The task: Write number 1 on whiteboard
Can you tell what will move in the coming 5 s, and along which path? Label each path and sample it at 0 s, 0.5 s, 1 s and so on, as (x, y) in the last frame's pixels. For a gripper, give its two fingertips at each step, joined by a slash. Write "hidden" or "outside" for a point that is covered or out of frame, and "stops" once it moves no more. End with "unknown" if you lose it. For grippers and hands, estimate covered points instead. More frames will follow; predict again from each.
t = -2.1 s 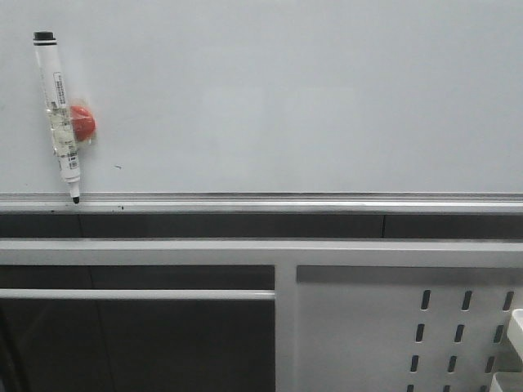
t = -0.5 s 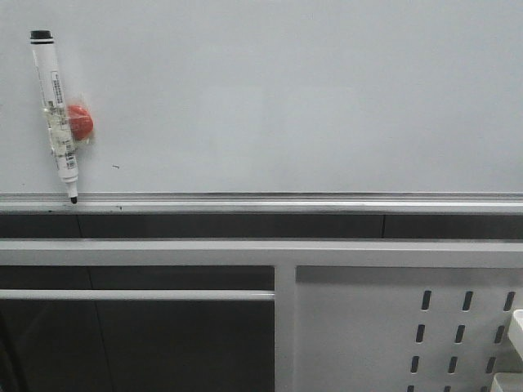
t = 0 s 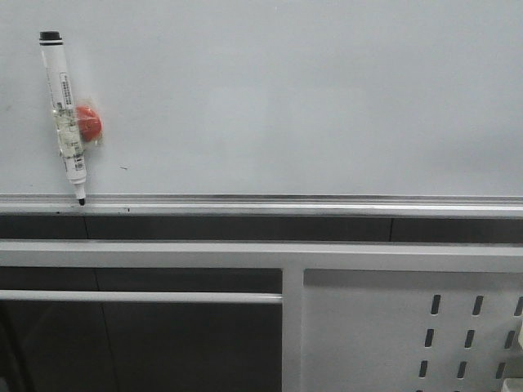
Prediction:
white marker with red magnet: (68, 118) (66, 117) (65, 117) (64, 117) (64, 118) (63, 118) (89, 99) (155, 88) (267, 65) (321, 52) (322, 59)
left gripper: outside outside (22, 133)/(52, 120) (107, 127)/(70, 103) (93, 125)/(61, 110) (100, 137)/(67, 128) (119, 133)/(93, 125) (171, 141)/(153, 133) (265, 146)/(247, 130) (308, 149)/(288, 129) (304, 155)/(285, 135)

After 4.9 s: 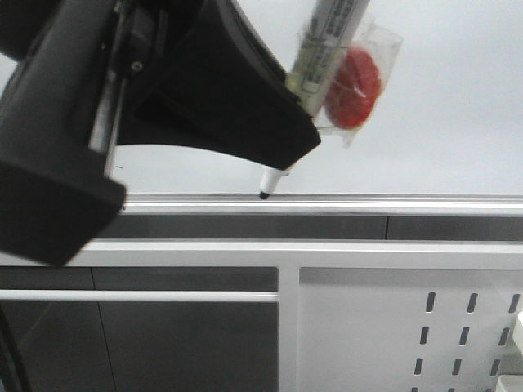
white marker with red magnet: (325, 54) (309, 78) (293, 15) hidden (293, 0) (299, 0) (297, 0) (288, 98) (251, 112) (124, 0) hidden
left gripper: (309, 151)/(290, 131) (286, 171)/(266, 150) outside outside outside outside outside outside outside outside outside
right gripper: outside (315, 15)/(337, 5) outside (315, 0)/(337, 0) (288, 0)/(309, 0) (294, 0)/(315, 0) (293, 0)/(314, 0) (267, 92)/(291, 87) (255, 133)/(280, 127) outside outside

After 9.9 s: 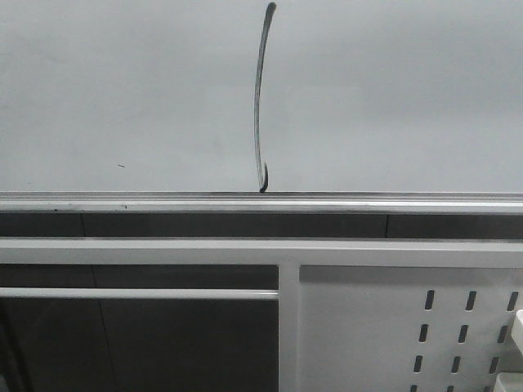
white marker with red magnet: hidden hidden (82, 3) (156, 16) (161, 20) (162, 22) (164, 25) (164, 27) stops
left gripper: outside outside outside (171, 59)/(150, 61) (177, 59)/(156, 63) (181, 62)/(160, 66) (185, 64)/(164, 70) (185, 66)/(164, 73) (179, 68)/(160, 76) (179, 69)/(159, 76) (186, 62)/(145, 77)

